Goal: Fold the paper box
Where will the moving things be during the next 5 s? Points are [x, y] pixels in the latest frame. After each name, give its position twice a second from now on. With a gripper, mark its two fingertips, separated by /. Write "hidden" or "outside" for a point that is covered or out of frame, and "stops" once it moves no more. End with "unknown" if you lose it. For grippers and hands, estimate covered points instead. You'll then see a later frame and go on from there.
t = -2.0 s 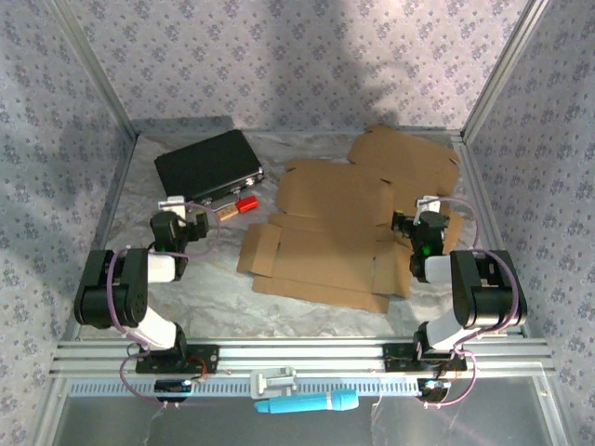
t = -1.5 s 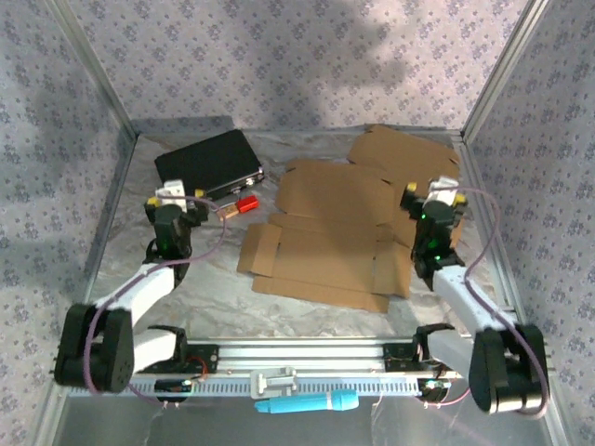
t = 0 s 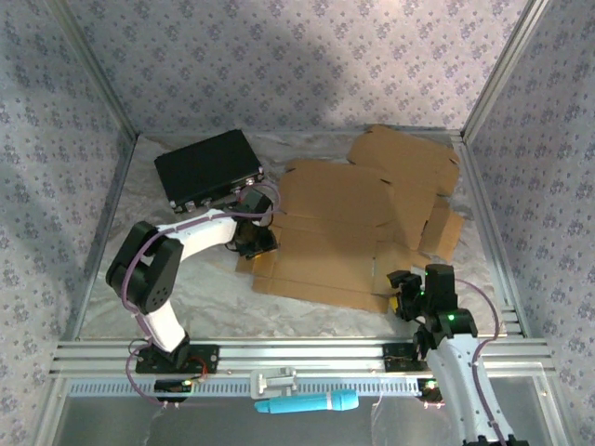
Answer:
brown cardboard box blank: [328, 234] [327, 232] [326, 230] [327, 230] [327, 230] [328, 229] [326, 225] [325, 221] [324, 216] [327, 206] [336, 182]
robot's left gripper: [260, 254]/[272, 249] [259, 255]/[271, 251] [260, 255]/[272, 251] [260, 254]/[272, 250] [261, 254]/[273, 250] [262, 254]/[274, 250] [260, 255]/[277, 249] [290, 269]/[310, 283] [284, 259]/[298, 282] [288, 261]/[288, 262] [303, 221]/[303, 222]
robot's right gripper: [387, 280]/[390, 298] [395, 270]/[396, 287] [399, 270]/[399, 284] [396, 282]/[399, 298] [396, 280]/[399, 295] [397, 282]/[398, 291] [402, 265]/[402, 265] [402, 248]/[402, 248] [401, 247]/[401, 247] [400, 244]/[401, 244] [410, 193]/[417, 213]

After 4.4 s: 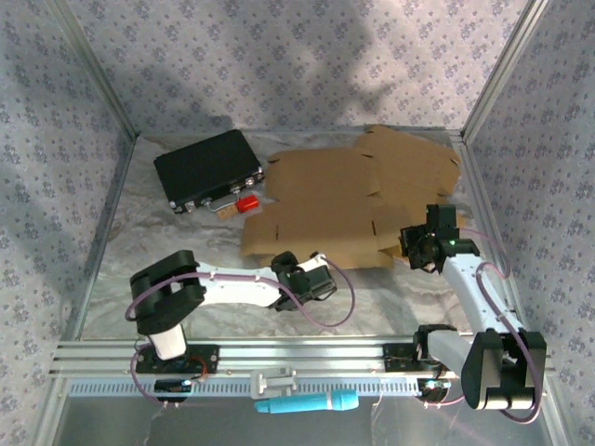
brown cardboard box blank: [324, 212] [337, 183] [334, 176] [331, 169] [330, 162] [337, 156] [343, 149] [345, 150] [328, 182] [321, 196] [322, 198]
robot's left gripper: [285, 258]/[291, 270] [300, 235]/[301, 235] [306, 210]/[306, 210] [304, 206]/[304, 207] [304, 206]/[304, 206] [304, 206]/[304, 206] [288, 172]/[314, 190] [153, 123]/[190, 108] [192, 138]/[218, 117] [236, 147]/[261, 130] [259, 159]/[283, 144]
robot's right gripper: [401, 244]/[401, 244] [411, 200]/[416, 218] [361, 177]/[371, 196] [348, 172]/[356, 186] [346, 174]/[350, 182] [346, 174]/[348, 178] [346, 160]/[347, 160] [351, 124]/[351, 125] [329, 119]/[329, 119] [327, 145]/[327, 145] [329, 149]/[329, 149]

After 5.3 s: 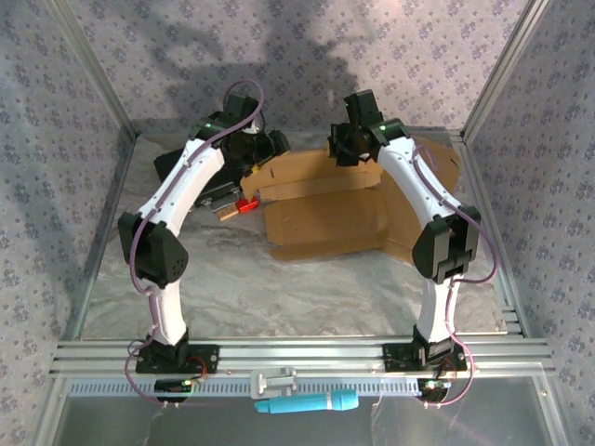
brown cardboard box blank: [323, 200] [327, 206] [331, 212] [335, 211] [336, 209] [336, 211] [329, 224] [317, 246] [313, 243] [315, 238] [319, 240]
robot's left gripper: [262, 167]/[285, 152] [247, 163]/[268, 143] [233, 215]/[234, 213] [253, 214]/[255, 209] [273, 199]/[273, 193] [283, 202]/[284, 194] [272, 221]/[279, 210] [220, 270]/[234, 258] [198, 243]/[209, 231] [207, 236]/[218, 230] [224, 232]/[237, 230]
robot's right gripper: [329, 150]/[329, 150] [337, 166]/[337, 166] [354, 159]/[354, 159] [361, 157]/[361, 157] [362, 155]/[362, 155] [363, 154]/[363, 154] [359, 160]/[359, 160] [316, 182]/[316, 182] [309, 178]/[310, 178] [312, 185]/[312, 185] [309, 183]/[310, 183]

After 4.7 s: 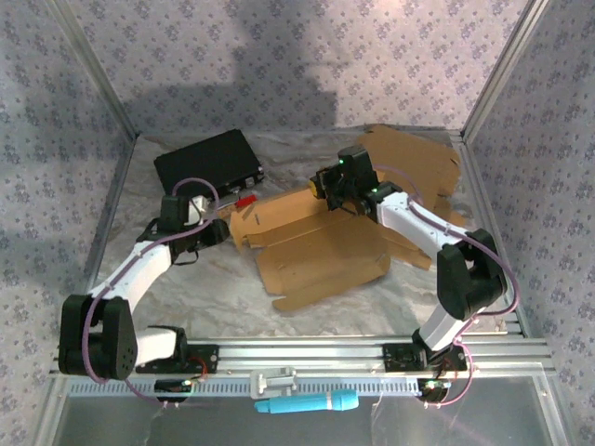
brown cardboard box blank: [316, 239] [322, 241] [327, 242] [328, 242] [328, 242] [329, 247] [329, 248] [328, 248] [327, 248] [321, 242] [310, 223]
robot's left gripper: [214, 235]/[226, 231] [229, 233]/[242, 233] [240, 235]/[253, 236] [247, 233]/[261, 234] [250, 236]/[264, 237] [253, 237]/[268, 241] [257, 238]/[273, 242] [260, 235]/[274, 238] [262, 231]/[268, 232] [254, 219]/[256, 219] [231, 173]/[233, 173]
robot's right gripper: [311, 184]/[311, 185] [311, 182]/[311, 182] [311, 182]/[311, 182] [310, 182]/[310, 182] [309, 181]/[309, 182] [316, 190]/[316, 190] [318, 195]/[318, 195] [316, 195]/[316, 195] [316, 194]/[316, 194] [318, 189]/[322, 202] [369, 95]/[377, 119]

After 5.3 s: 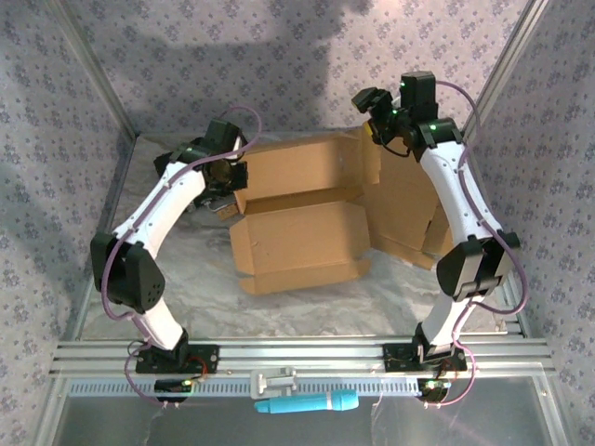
brown cardboard box blank: [303, 212] [303, 213] [304, 213] [305, 211] [306, 203] [305, 199] [304, 198] [299, 181] [302, 173] stops
robot's left gripper: [236, 182]/[238, 182] [236, 183]/[238, 183] [237, 183]/[238, 183] [237, 183]/[239, 183] [236, 172]/[238, 171] [238, 172]/[240, 172] [238, 172]/[240, 172] [230, 161]/[231, 161] [239, 153]/[240, 152] stops
robot's right gripper: [355, 103]/[365, 123] [339, 116]/[350, 134] [333, 118]/[342, 136] [348, 127]/[358, 145] [361, 172]/[375, 185] [353, 170]/[364, 179] [335, 169]/[346, 176] [368, 129]/[379, 140] [378, 86]/[383, 93] [349, 93]/[355, 98] [365, 92]/[372, 96]

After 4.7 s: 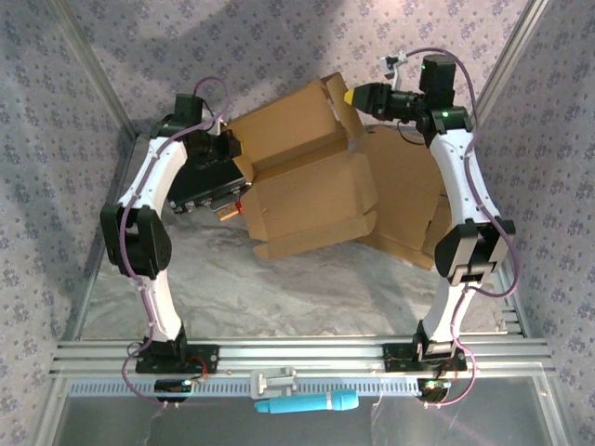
brown cardboard box blank: [301, 172] [304, 169] [303, 171] [301, 172] [303, 174] [312, 181] [319, 184] [321, 196] [320, 221] [320, 232] [321, 232]
robot's left gripper: [240, 153]/[241, 153] [240, 152]/[242, 152] [240, 152]/[242, 151] [239, 152]/[241, 152] [239, 154]/[240, 153] [244, 159]/[246, 158] [251, 159]/[253, 158] [256, 164]/[258, 164] [262, 200]/[264, 200] [269, 202]/[274, 201] [270, 202]/[275, 201]
robot's right gripper: [346, 97]/[352, 101] [371, 86]/[377, 92] [343, 94]/[349, 98] [331, 108]/[340, 110] [325, 120]/[341, 118] [345, 122]/[346, 122] [352, 118]/[361, 116] [360, 130]/[362, 129] [362, 174]/[363, 174] [369, 186]/[371, 186] [369, 187]/[371, 187]

